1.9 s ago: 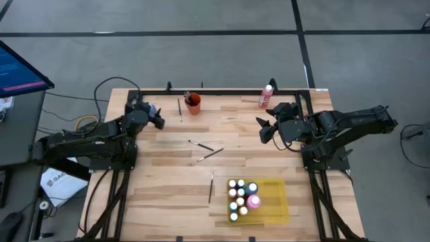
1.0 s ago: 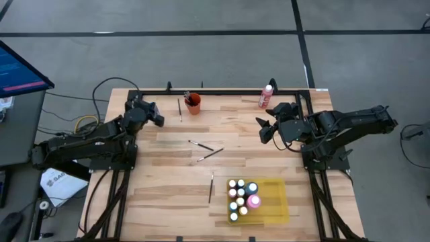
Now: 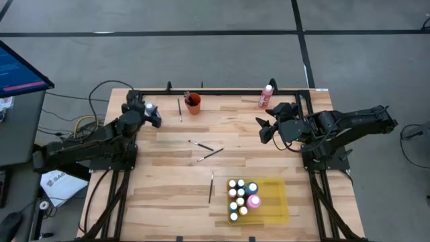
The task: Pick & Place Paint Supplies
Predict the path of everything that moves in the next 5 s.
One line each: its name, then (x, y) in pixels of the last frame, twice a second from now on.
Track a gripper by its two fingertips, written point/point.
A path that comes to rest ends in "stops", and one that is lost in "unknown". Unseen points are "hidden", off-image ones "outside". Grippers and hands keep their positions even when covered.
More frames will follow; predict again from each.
blue paint bottle: (153, 112) (154, 112) (159, 114) (179, 120) (199, 126) (205, 127) (206, 123) (208, 122) (212, 122) (215, 122) (216, 123)
robot's left gripper: (145, 101)/(157, 106) (148, 104)/(155, 106) (155, 106)/(158, 108) (172, 106)/(173, 108) (196, 114)/(196, 118) (202, 116)/(202, 120) (203, 113)/(203, 117) (205, 112)/(205, 116) (206, 111)/(207, 115) (212, 110)/(212, 115) (214, 114)/(215, 118)
robot's right gripper: (256, 118)/(265, 111) (256, 118)/(265, 111) (256, 118)/(265, 111) (250, 117)/(259, 110) (218, 124)/(224, 115) (210, 126)/(216, 116) (208, 126)/(214, 115) (208, 126)/(214, 112) (208, 124)/(214, 110) (211, 126)/(216, 113) (211, 126)/(215, 116)

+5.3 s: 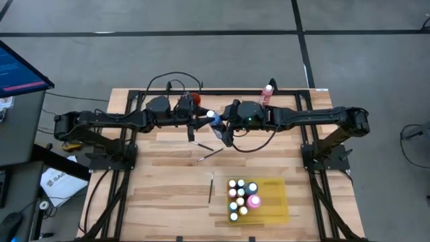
blue paint bottle: (217, 124) (230, 114) (252, 165) (267, 200) (262, 204) (258, 207) (254, 210) stops
robot's left gripper: (214, 114)/(215, 119) (198, 105)/(198, 116) (188, 103)/(188, 114) (188, 103)/(188, 114) (188, 103)/(188, 114) (187, 101)/(188, 111) stops
robot's right gripper: (212, 125)/(215, 118) (225, 117)/(228, 110) (248, 164)/(248, 156) (265, 202)/(264, 193) (259, 215)/(260, 206) (254, 216)/(256, 207) (252, 216)/(254, 207) (252, 217)/(254, 207) (251, 219)/(254, 206) (255, 221)/(257, 209) (252, 219)/(255, 207)

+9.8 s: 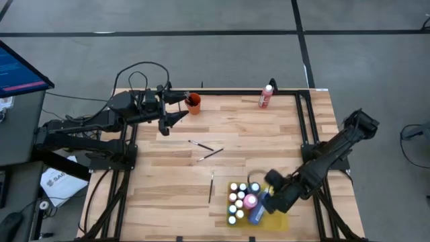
robot's right gripper: (266, 204)/(273, 195) (266, 201)/(277, 202) (262, 197)/(273, 197) (264, 202)/(273, 201) (261, 208)/(270, 206) (260, 208)/(269, 206) (258, 202)/(267, 201) (261, 203)/(270, 201) (265, 203)/(274, 202) (261, 202)/(270, 202) (257, 202)/(266, 202)

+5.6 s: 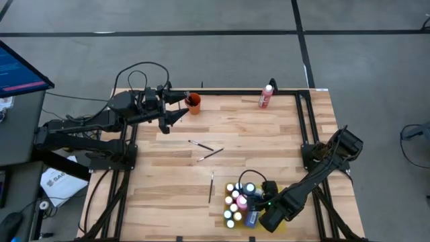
robot's right gripper: (255, 202)/(261, 202) (261, 202)/(263, 201) (263, 202)/(264, 201) (256, 202)/(266, 197) (254, 202)/(264, 197) (251, 202)/(261, 197) (252, 202)/(260, 199) (256, 199)/(260, 197) (259, 195)/(262, 193) (254, 205)/(257, 203) (252, 201)/(261, 192)

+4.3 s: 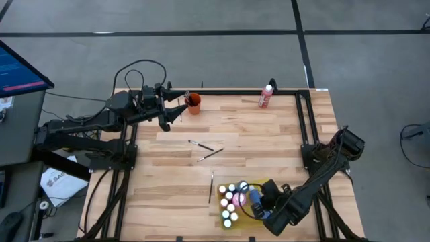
blue paint bottle: (259, 204) (259, 204) (259, 204) (262, 202) (265, 200) (264, 199) (265, 191) (259, 180) (252, 168) (245, 156) (235, 146)
robot's left gripper: (185, 93)/(187, 105) (185, 93)/(187, 105) (185, 93)/(187, 105) (185, 92)/(187, 105) (185, 93)/(187, 105) (184, 92)/(187, 104) (184, 91)/(187, 103) (189, 96)/(190, 108) (216, 119)/(213, 131) (225, 130)/(219, 141) (225, 128)/(220, 139)
robot's right gripper: (260, 197)/(262, 196) (252, 202)/(261, 194) (252, 201)/(260, 192) (253, 204)/(260, 194) (264, 208)/(270, 197) (262, 208)/(267, 200) (263, 199)/(269, 193) (258, 185)/(263, 180) (250, 170)/(256, 164) (241, 163)/(246, 158) (230, 152)/(235, 146)

